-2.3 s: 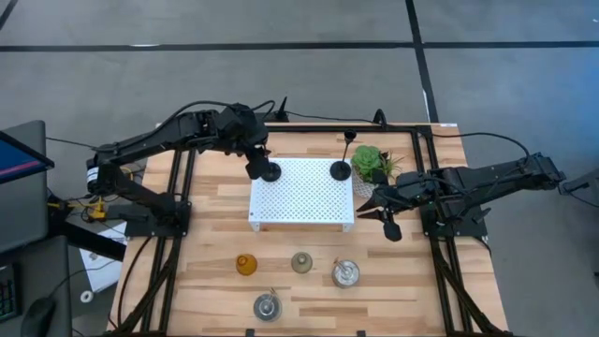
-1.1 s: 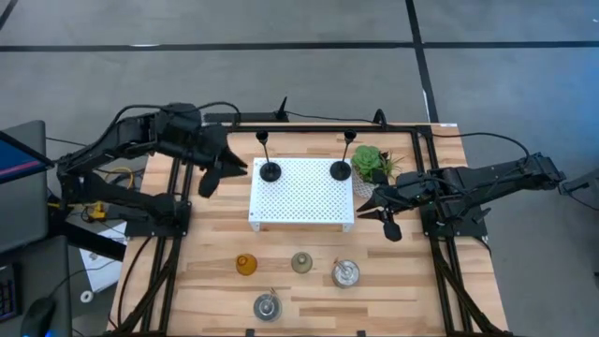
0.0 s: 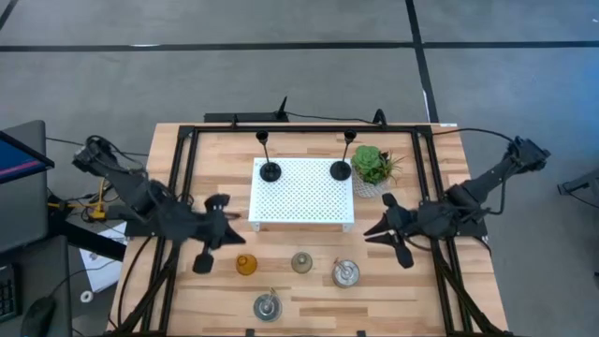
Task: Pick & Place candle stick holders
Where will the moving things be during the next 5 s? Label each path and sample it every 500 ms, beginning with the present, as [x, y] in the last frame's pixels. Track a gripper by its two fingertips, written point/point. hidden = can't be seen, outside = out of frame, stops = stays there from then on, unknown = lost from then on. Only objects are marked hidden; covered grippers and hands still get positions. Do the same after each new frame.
silver candle jar with tag: [345, 273] [345, 273] [345, 273] [348, 272] [352, 270] [353, 267] [353, 264] [352, 263] [342, 261] [325, 237] [315, 210]
robot's left gripper: [243, 238]/[243, 238] [252, 251]/[252, 251] stops
robot's right gripper: [365, 241]/[365, 236] [364, 252]/[364, 247] [351, 258]/[351, 254] [353, 264]/[355, 261] [361, 263]/[363, 260] [364, 259]/[366, 256] [359, 252]/[359, 252] [359, 250]/[359, 250] [352, 252]/[352, 252] [330, 220]/[330, 220] [323, 189]/[323, 189]

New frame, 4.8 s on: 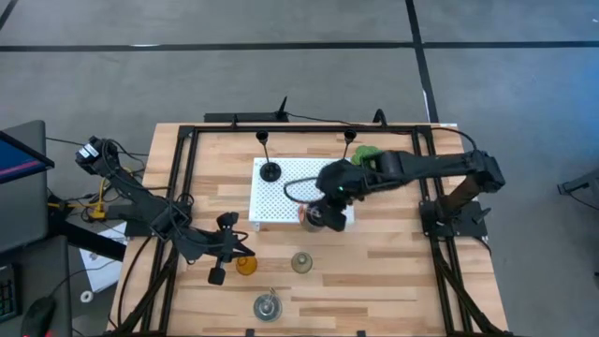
silver candle jar with tag: [314, 216] [317, 204] stops
robot's right gripper: [321, 200]/[321, 200] [323, 185]/[323, 185] [323, 185]/[324, 183] [323, 186]/[325, 180] [338, 221]/[338, 221] [342, 241]/[342, 240] [326, 235]/[326, 235] [323, 225]/[323, 225] [325, 229]/[325, 229] [324, 232]/[324, 232] [323, 219]/[323, 219]

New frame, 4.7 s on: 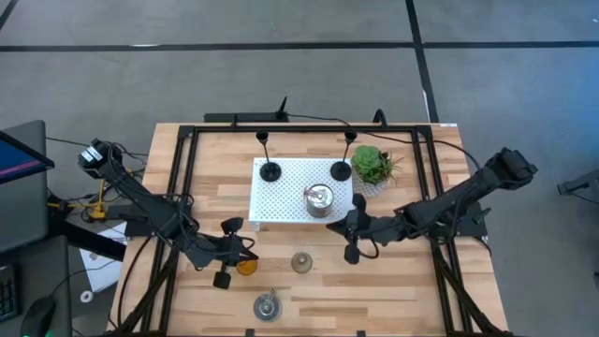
silver candle jar with tag: [319, 200] [319, 199] [318, 191] [317, 185] [317, 185] [318, 184] stops
robot's right gripper: [326, 226]/[326, 226] [321, 215]/[321, 215] [321, 201]/[321, 201] [316, 211]/[316, 211] [303, 206]/[303, 206] [312, 194]/[312, 194] [305, 210]/[305, 210] [319, 237]/[319, 237] [319, 237]/[319, 237] [318, 233]/[318, 233] [316, 232]/[316, 232]

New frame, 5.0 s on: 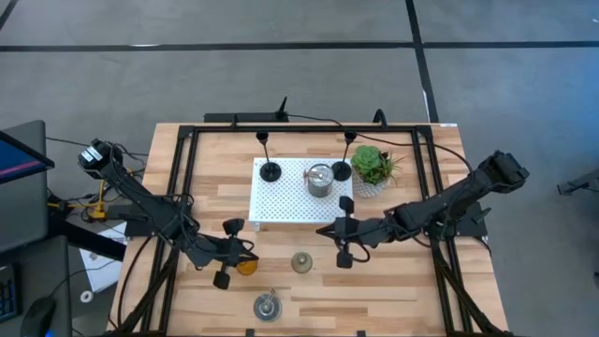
grey metallic candle jar with tag: [268, 307] [268, 307] [268, 307] [268, 307] [268, 307] [271, 307] [275, 308] [277, 306] [281, 300] [288, 293] [305, 292]
amber glass candle holder: [246, 264] [246, 264] [246, 264] [246, 264] [246, 264] [246, 264] [246, 263] [246, 263] [242, 260] [233, 251] [229, 248]
robot's left gripper: [257, 257]/[257, 257] [257, 257]/[257, 258] [257, 266]/[257, 266] [259, 283]/[259, 283] [255, 299]/[255, 299] [258, 309]/[258, 309] [265, 309]/[265, 309] [271, 308]/[271, 308] [280, 290]/[280, 290] [279, 276]/[279, 276] [271, 290]/[271, 290]
robot's right gripper: [316, 232]/[316, 232] [315, 235]/[315, 235] [318, 245]/[318, 245] [318, 245]/[318, 245] [318, 245]/[318, 245] [318, 245]/[318, 245] [319, 245]/[319, 245] [319, 245]/[319, 245] [320, 245]/[320, 245] [320, 245]/[320, 245] [324, 257]/[324, 257]

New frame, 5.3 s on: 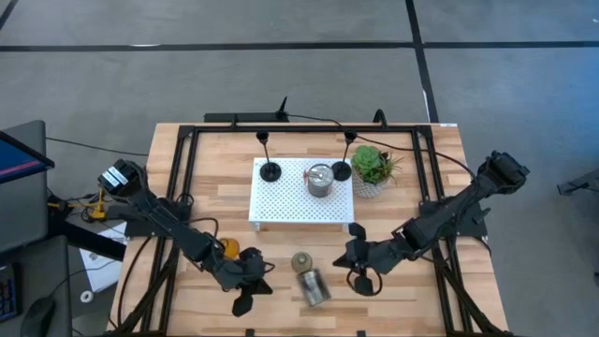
grey metallic candle jar with tag: [314, 287] [329, 280] [337, 284] [325, 296] [313, 308] [306, 314] [306, 313] [303, 311] [294, 315] stops
robot's left gripper: [271, 293]/[271, 293] [285, 299]/[285, 299] [292, 296]/[292, 296] [291, 298]/[291, 298] [290, 302]/[290, 303] [291, 301]/[291, 301] [291, 300]/[291, 301] [289, 300]/[289, 300] [285, 303]/[285, 303] [270, 298]/[270, 298] [266, 330]/[266, 330]
robot's right gripper: [334, 265]/[334, 265] [343, 273]/[343, 273] [353, 270]/[353, 270] [334, 276]/[334, 276] [347, 284]/[347, 284] [338, 323]/[338, 323] [323, 330]/[323, 330] [318, 318]/[318, 318] [307, 304]/[307, 304] [307, 302]/[307, 302] [305, 299]/[305, 299]

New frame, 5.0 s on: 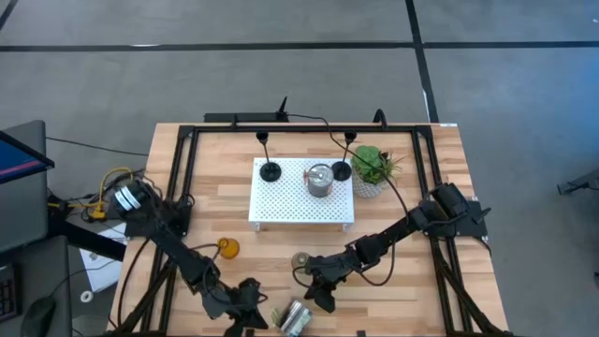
grey metallic candle jar with tag: [295, 318] [294, 318] [299, 316] [304, 316] [304, 316] [302, 316] [304, 316] [306, 316] [294, 313] [267, 305] [263, 302]
robot's left gripper: [266, 330]/[266, 330] outside [284, 331]/[284, 331] [297, 324]/[297, 324] [287, 335]/[287, 335] [286, 335]/[286, 335] outside [285, 328]/[285, 328] [282, 326]/[282, 326] [260, 319]/[260, 319] [257, 303]/[257, 303]
robot's right gripper: [305, 299]/[305, 299] [301, 299]/[301, 299] [301, 300]/[301, 300] [302, 300]/[302, 300] [302, 300]/[302, 300] [300, 296]/[300, 296] [307, 293]/[307, 293] [328, 307]/[328, 307] [306, 333]/[306, 333] [284, 311]/[284, 311] [286, 316]/[286, 316]

